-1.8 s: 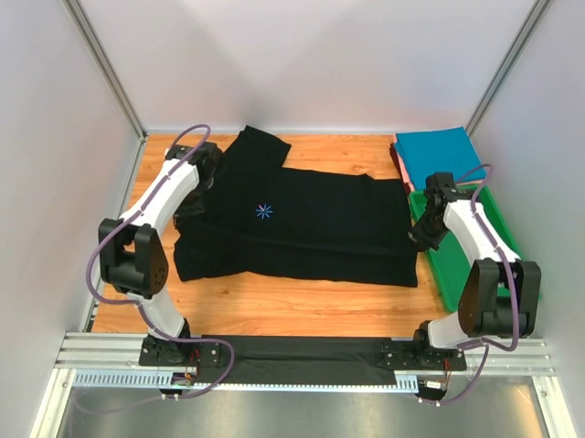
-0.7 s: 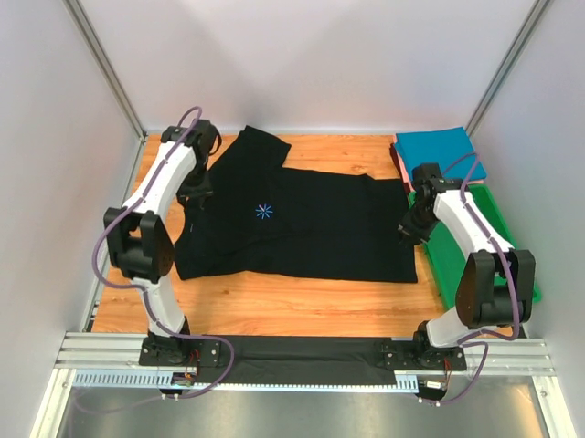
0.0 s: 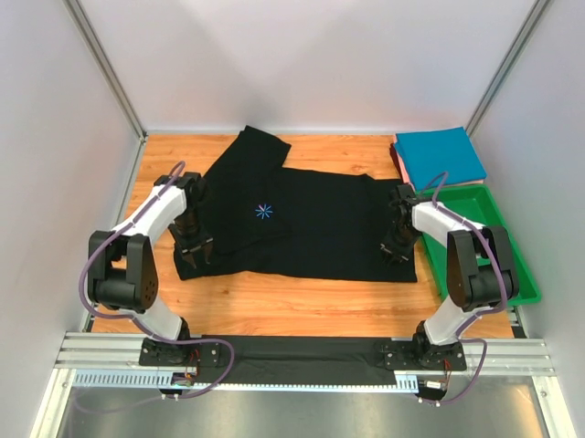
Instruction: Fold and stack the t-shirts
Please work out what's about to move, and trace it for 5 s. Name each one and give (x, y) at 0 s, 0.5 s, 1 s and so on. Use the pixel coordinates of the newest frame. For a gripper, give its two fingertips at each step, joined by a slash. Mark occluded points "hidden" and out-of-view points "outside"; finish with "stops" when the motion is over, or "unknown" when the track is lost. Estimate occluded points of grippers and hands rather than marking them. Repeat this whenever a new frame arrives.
robot's left gripper: (195, 265)/(204, 261) (179, 265)/(188, 262) (168, 259)/(178, 257) (163, 236)/(175, 233) (183, 278)/(193, 271) (188, 281)/(197, 274) (173, 269)/(181, 264) (171, 232)/(180, 226) (201, 235)/(209, 229) (206, 244)/(212, 239) (210, 242)/(213, 239)
robot's right gripper: (386, 261)/(389, 263) (386, 261)/(389, 263) (387, 261)/(390, 262) (391, 268)/(395, 269) (388, 267)/(392, 268) (390, 272)/(394, 273) (394, 278)/(397, 279) (384, 279)/(387, 280) (377, 268)/(382, 270) stops

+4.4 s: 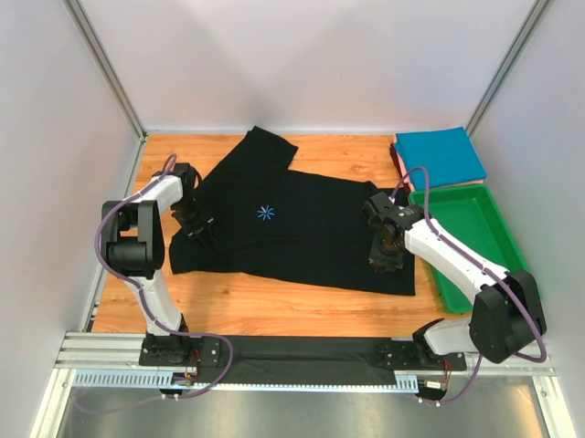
robot's left gripper: (205, 243)/(212, 238) (210, 242)/(213, 240) (203, 234)/(209, 231) (213, 254)/(218, 251) (215, 252)/(218, 249) (217, 250)/(219, 249) (219, 244)/(219, 244) (226, 228)/(226, 228) (254, 205)/(254, 205) (267, 193)/(267, 193) (206, 190)/(212, 188)
robot's right gripper: (378, 268)/(382, 270) (377, 268)/(381, 269) (377, 268)/(381, 269) (376, 268)/(380, 269) (376, 268)/(380, 269) (376, 268)/(380, 269) (376, 268)/(380, 269) (376, 267)/(380, 268) (376, 267)/(380, 268) (369, 261)/(373, 262) (293, 202)/(300, 203)

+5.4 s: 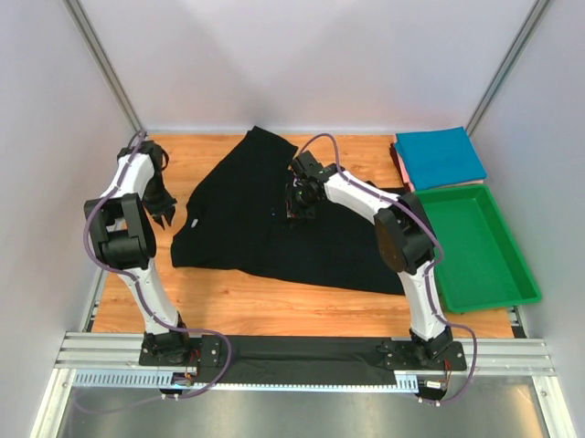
robot's left gripper: (165, 228)/(169, 226) (170, 249)/(175, 246) (156, 262)/(159, 260) (178, 205)/(184, 202) (205, 198)/(212, 196) (211, 194)/(217, 192) (218, 193)/(221, 192) (220, 192)/(222, 192) (225, 195)/(225, 195) (221, 190)/(221, 190) (221, 180)/(221, 180)
robot's right gripper: (286, 224)/(292, 225) (312, 255)/(317, 256) (331, 272)/(336, 273) (283, 204)/(290, 205) (270, 210)/(277, 211) (267, 207)/(273, 208) (272, 208)/(272, 208) (272, 208)/(272, 208) (272, 208)/(272, 208) (273, 206)/(273, 206) (274, 201)/(274, 201)

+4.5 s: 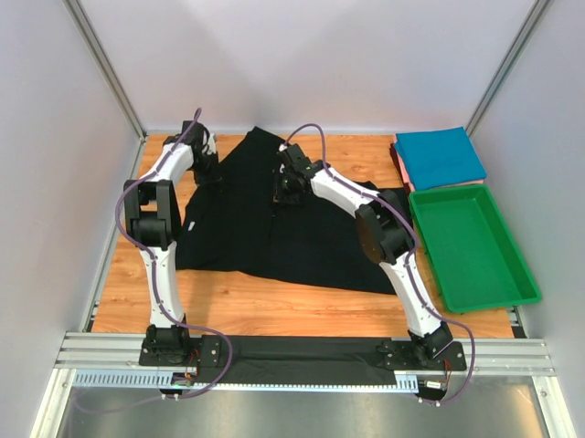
black t-shirt: (290, 223) (291, 222) (292, 221) (293, 220) (293, 220) (291, 221) (281, 227) (275, 230) stops
robot's left gripper: (220, 189)/(220, 189) (222, 178)/(222, 178) (228, 164)/(228, 164) (221, 169)/(222, 169) (190, 191)/(193, 190) (188, 235)/(188, 235) (167, 269)/(167, 269) (152, 247)/(152, 247) (185, 232)/(185, 232) (185, 238)/(185, 238) (184, 238)/(184, 238)
robot's right gripper: (273, 206)/(273, 206) (274, 201)/(274, 201) (276, 198)/(276, 198) (287, 184)/(287, 184) (304, 200)/(307, 201) (338, 237)/(341, 237) (362, 264)/(364, 264) (365, 254)/(368, 255) (374, 233)/(380, 235) (386, 238)/(392, 242) (393, 240)/(397, 242)

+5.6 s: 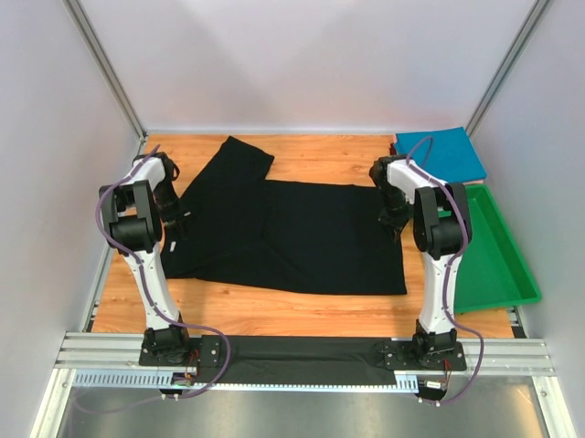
robot's left gripper: (183, 239)/(183, 239) (180, 240)/(180, 240) (179, 240)/(179, 240) (180, 224)/(184, 222) (201, 206)/(204, 205) (182, 226)/(185, 225) (177, 229)/(180, 227) (177, 171)/(189, 162) (189, 167)/(198, 159) (200, 161)/(208, 156) (207, 161)/(207, 161)
robot's right gripper: (398, 242)/(398, 242) (404, 242)/(404, 242) (408, 244)/(408, 244) (396, 232)/(397, 232) (379, 241)/(386, 244) (401, 280)/(408, 283) (406, 286)/(413, 288) (366, 182)/(381, 187) (344, 173)/(358, 176) (341, 170)/(354, 174) (348, 168)/(360, 172)

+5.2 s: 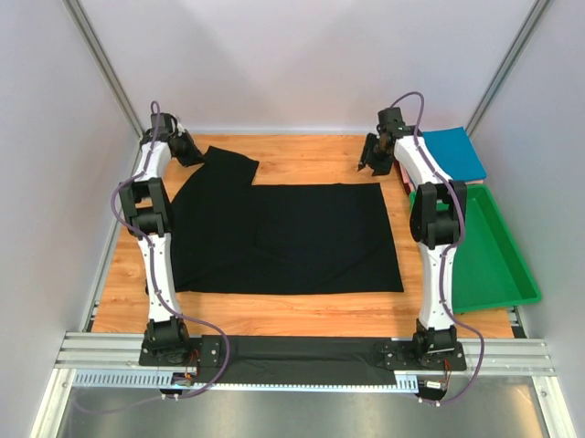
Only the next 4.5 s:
black t-shirt: (268, 235) (268, 235) (268, 235) (268, 235) (270, 235) (272, 238) (273, 244) (274, 248) (276, 252) (276, 254)
robot's left gripper: (207, 159)/(207, 159) (208, 155)/(208, 155) (208, 155)/(208, 155) (206, 156)/(206, 156) (199, 156)/(199, 156) (191, 164)/(191, 164) (183, 187)/(183, 187) (172, 209)/(172, 209) (167, 229)/(167, 229) (168, 245)/(168, 245)
robot's right gripper: (361, 170)/(373, 174) (372, 181)/(385, 183) (379, 183)/(380, 183) (380, 181)/(380, 181) (383, 177)/(383, 177) (389, 183)/(389, 183) (393, 199)/(393, 199) (391, 213)/(391, 213) (391, 220)/(391, 220) (394, 226)/(395, 226)

